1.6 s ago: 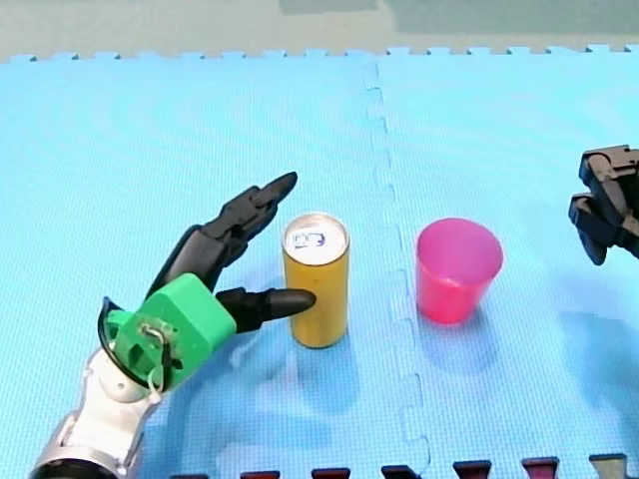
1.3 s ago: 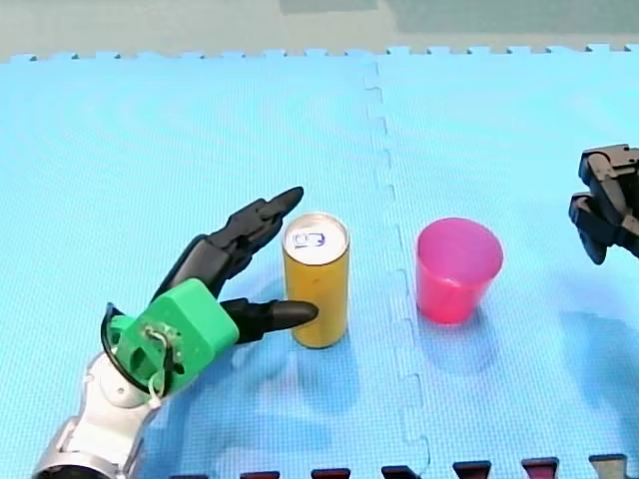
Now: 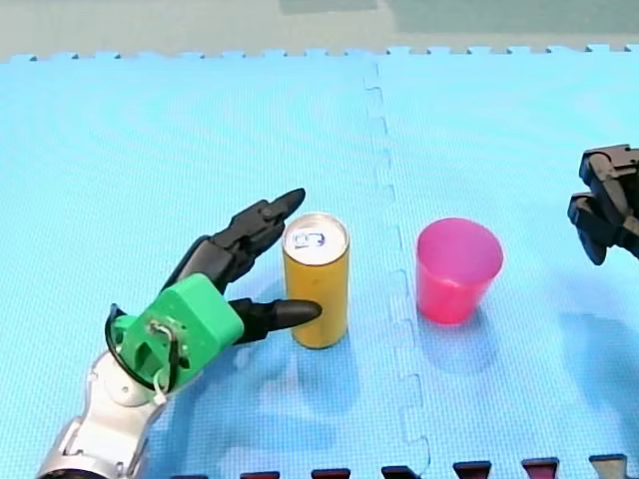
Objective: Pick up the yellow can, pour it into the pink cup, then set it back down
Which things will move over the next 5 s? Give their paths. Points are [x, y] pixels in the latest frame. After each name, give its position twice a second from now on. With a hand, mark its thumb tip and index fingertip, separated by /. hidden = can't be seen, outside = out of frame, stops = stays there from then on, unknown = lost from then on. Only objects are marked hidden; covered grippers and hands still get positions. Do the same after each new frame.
yellow can: [316, 280] [316, 280] [316, 280] [316, 280] [323, 279] [329, 278] [322, 261] [314, 257] [313, 255] [301, 222] [289, 200]
left robot hand: [319, 309]/[303, 192] [327, 308]/[311, 190] [335, 306]/[319, 188] [343, 307]/[327, 191] [353, 306]/[340, 191] [358, 310]/[346, 195] [353, 283]/[336, 191] [345, 278]/[328, 193] [343, 280]/[329, 196] [330, 237]/[313, 158] [319, 205]/[297, 138]

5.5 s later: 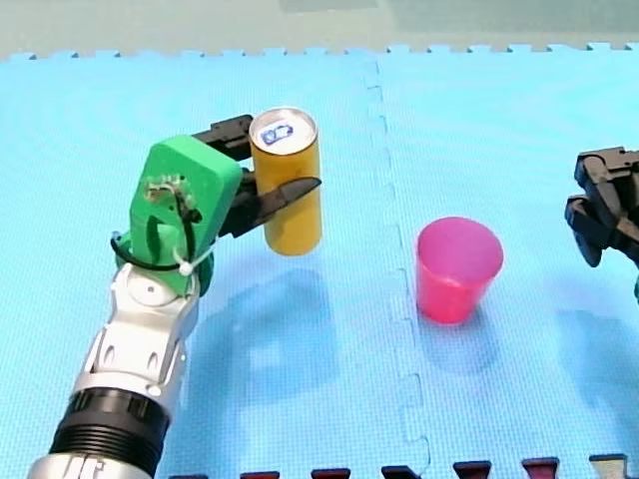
yellow can: [288, 181] [294, 142] [305, 132] [324, 121] [342, 124] [357, 141] [370, 158] stops
left robot hand: [319, 182]/[296, 118] [330, 143]/[305, 76] [344, 137]/[321, 64] [364, 135]/[336, 51] [386, 150]/[359, 59] [396, 159]/[371, 75] [408, 167]/[379, 89] [411, 168]/[381, 89] [414, 170]/[383, 90] [413, 177]/[385, 95] [416, 183]/[392, 97]
right robot hand: [633, 237]/[593, 265] [630, 241]/[587, 265] [623, 239]/[579, 264] [618, 239]/[574, 264] [613, 242]/[568, 265] [612, 239]/[566, 263] [615, 244]/[568, 266] [612, 244]/[566, 265] [609, 243]/[563, 263] [604, 241]/[559, 260] [602, 240]/[557, 260]

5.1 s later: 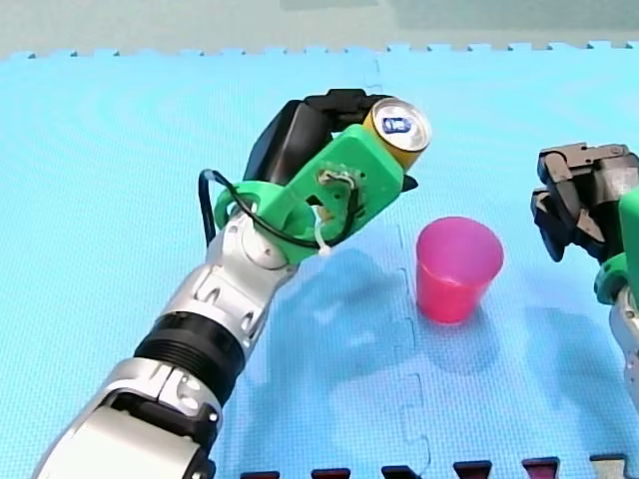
yellow can: [373, 161] [371, 162] [368, 162] [379, 158] [389, 155] [395, 152] [392, 160] [389, 167] [390, 174] [392, 182] [392, 188]
left robot hand: [416, 185]/[393, 98] [411, 190]/[399, 102] [404, 198]/[401, 110] [412, 192]/[412, 105] [421, 187]/[422, 100] [426, 183]/[430, 96] [423, 197]/[431, 109] [419, 209]/[432, 121] [421, 216]/[434, 129] [423, 226]/[437, 138] [423, 234]/[439, 146]
right robot hand: [602, 239]/[557, 259] [601, 239]/[557, 259] [600, 237]/[555, 257] [604, 237]/[557, 257] [608, 236]/[559, 257] [616, 234]/[567, 254] [616, 233]/[567, 252] [616, 233]/[567, 250] [619, 230]/[570, 247] [624, 226]/[575, 243] [629, 223]/[579, 240]

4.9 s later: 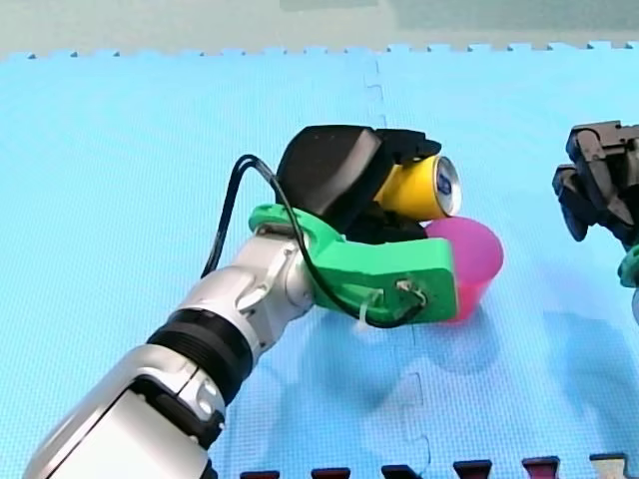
yellow can: [393, 189] [383, 181] [384, 181] [384, 182] [397, 176] [388, 167] [375, 158] [363, 153] [342, 135] [321, 116] [314, 115]
left robot hand: [424, 235]/[439, 147] [415, 231]/[434, 142] [414, 231]/[436, 142] [413, 232]/[439, 145] [427, 227]/[456, 138] [420, 220]/[450, 133] [409, 213]/[441, 128] [400, 207]/[431, 122] [383, 181]/[390, 90] [366, 156]/[349, 58] [359, 150]/[333, 53]

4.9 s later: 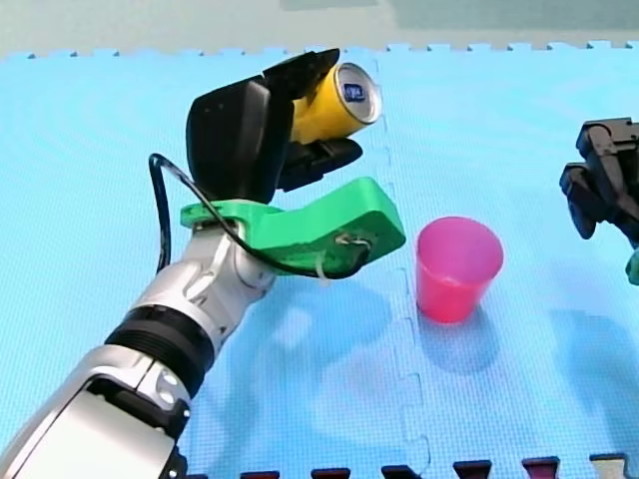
yellow can: [316, 113] [309, 120] [307, 131] [304, 151] [301, 159] [296, 168] [298, 180] [300, 199] [298, 215] [294, 230] [298, 237]
left robot hand: [360, 150]/[337, 52] [355, 151]/[323, 57] [354, 155]/[317, 64] [343, 164]/[303, 81] [336, 163]/[293, 85] [326, 164]/[283, 92] [325, 177]/[284, 105] [330, 197]/[290, 125] [328, 212]/[288, 142] [324, 226]/[283, 158] [321, 230]/[281, 164]
right robot hand: [636, 219]/[587, 237] [637, 221]/[588, 241] [637, 221]/[588, 242] [637, 223]/[590, 244] [637, 224]/[593, 245] [637, 225]/[596, 247] [637, 226]/[598, 248] [637, 226]/[599, 249] [637, 225]/[602, 249] [637, 225]/[605, 249] [637, 224]/[609, 248]

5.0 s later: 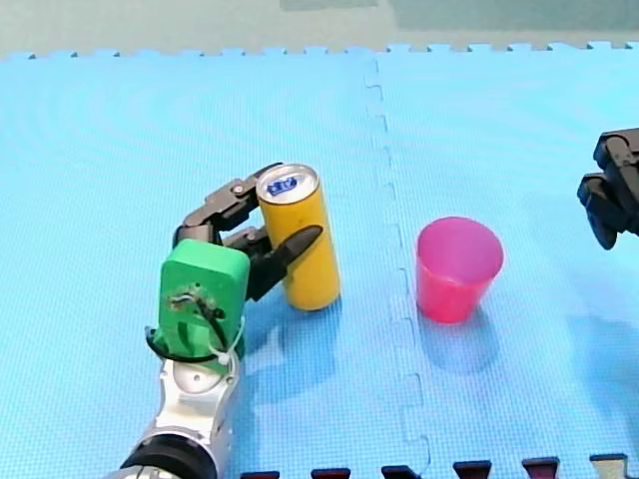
yellow can: [299, 237] [303, 237] [306, 245] [303, 245] [303, 251] [296, 250] [301, 254] [313, 256] [308, 251] [299, 251] [296, 253]
left robot hand: [321, 230]/[281, 164] [323, 230]/[285, 164] [338, 248]/[300, 173] [338, 251]/[298, 174] [330, 250]/[289, 179] [316, 246]/[275, 179] [329, 257]/[289, 184] [349, 272]/[313, 189] [340, 265]/[300, 184] [326, 258]/[284, 184] [321, 257]/[278, 184]
right robot hand: [637, 224]/[609, 247] [637, 223]/[612, 247] [637, 222]/[612, 248] [637, 222]/[613, 248] [637, 217]/[620, 247] [637, 217]/[623, 246] [637, 216]/[622, 245] [637, 216]/[620, 245] [637, 216]/[621, 245] stops

